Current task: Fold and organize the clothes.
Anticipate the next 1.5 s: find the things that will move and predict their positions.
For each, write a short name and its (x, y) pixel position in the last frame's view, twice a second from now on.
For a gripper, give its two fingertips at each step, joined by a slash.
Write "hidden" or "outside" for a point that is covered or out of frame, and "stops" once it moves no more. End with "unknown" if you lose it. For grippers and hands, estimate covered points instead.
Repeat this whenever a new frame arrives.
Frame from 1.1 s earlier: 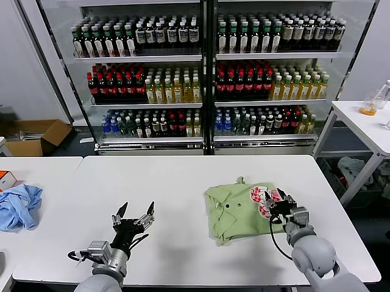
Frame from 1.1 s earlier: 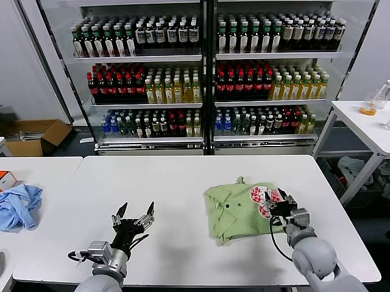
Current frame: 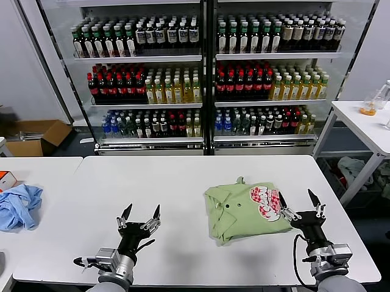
robot's right gripper: (309, 193)/(282, 194) (317, 190)/(288, 190) (317, 189)/(288, 190) (318, 186)/(289, 187)

